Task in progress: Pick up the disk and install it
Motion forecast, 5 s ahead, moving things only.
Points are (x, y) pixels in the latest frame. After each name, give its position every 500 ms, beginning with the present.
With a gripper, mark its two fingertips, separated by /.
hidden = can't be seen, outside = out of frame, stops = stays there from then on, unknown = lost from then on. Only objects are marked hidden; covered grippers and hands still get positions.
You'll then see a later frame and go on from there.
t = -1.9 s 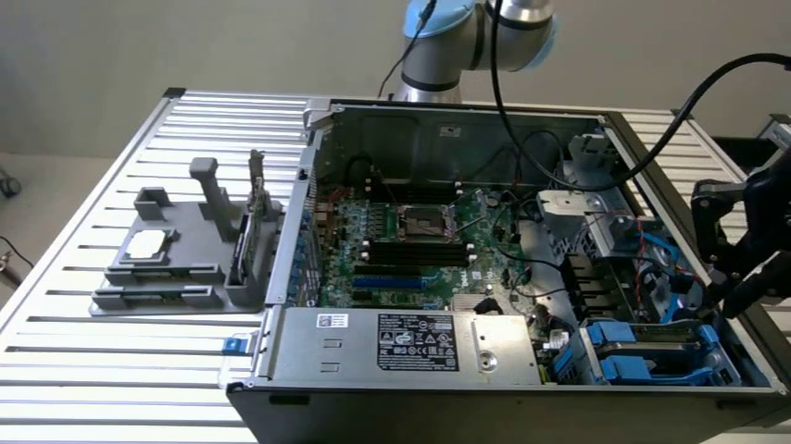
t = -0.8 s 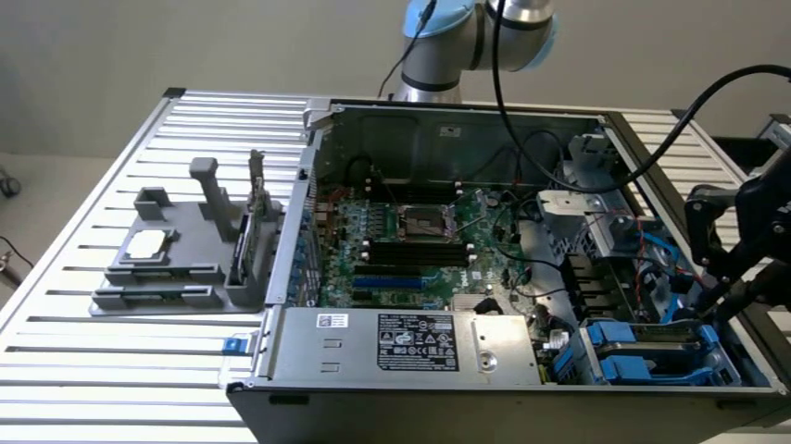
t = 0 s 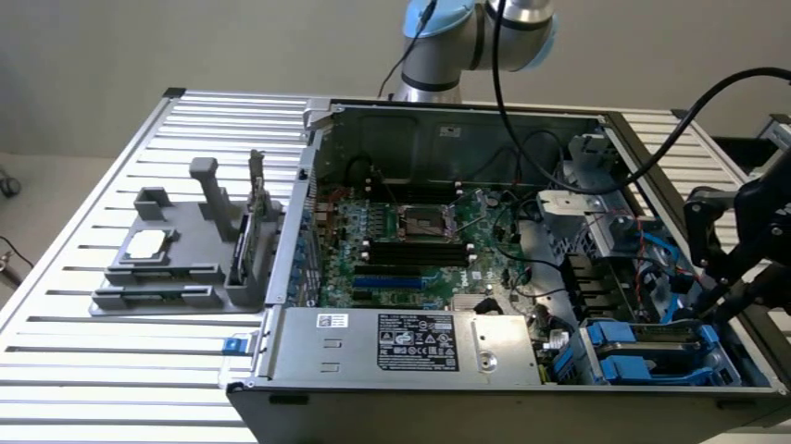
gripper: (705, 321)/(691, 312) (700, 322)/(686, 314) (698, 324)/(684, 315) (699, 326)/(685, 316) (697, 325)/(684, 316) (695, 327)/(682, 317) stops

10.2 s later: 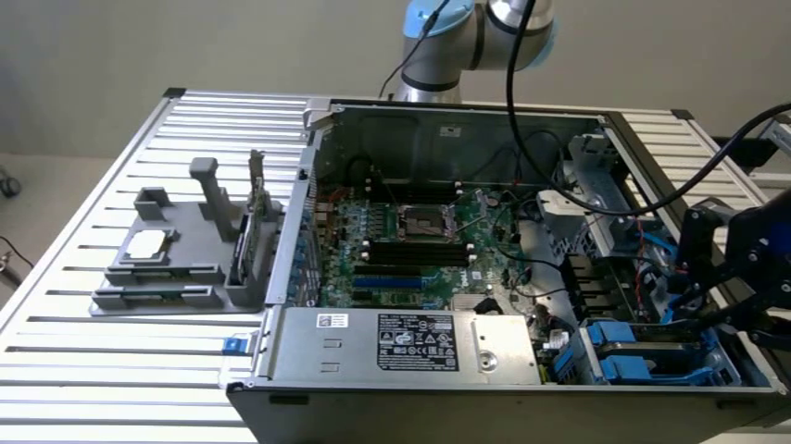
gripper: (687, 328)/(671, 309) (686, 327)/(669, 308) (684, 325)/(669, 308) (679, 318)/(674, 312) (678, 317)/(673, 311) (677, 315)/(672, 309) (675, 313)/(670, 306) stops

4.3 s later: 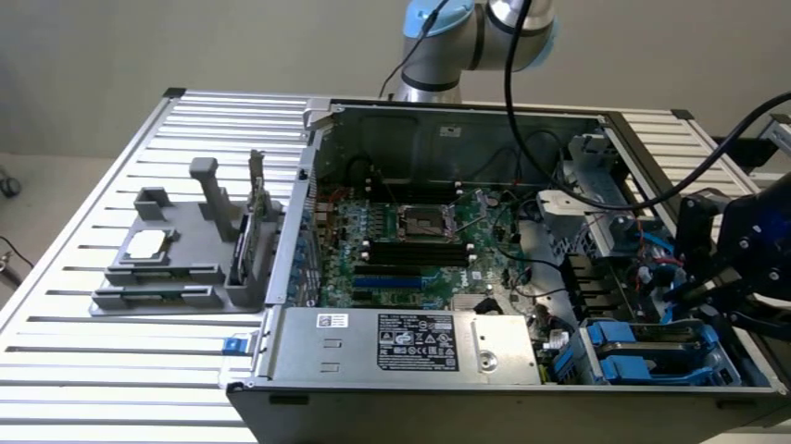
gripper: (671, 310)/(666, 304) (670, 309)/(666, 303) (671, 309)/(666, 303) (672, 308)/(667, 302) (670, 309)/(665, 303) (667, 315)/(663, 309) (668, 323)/(663, 316) (671, 334)/(666, 327) stops

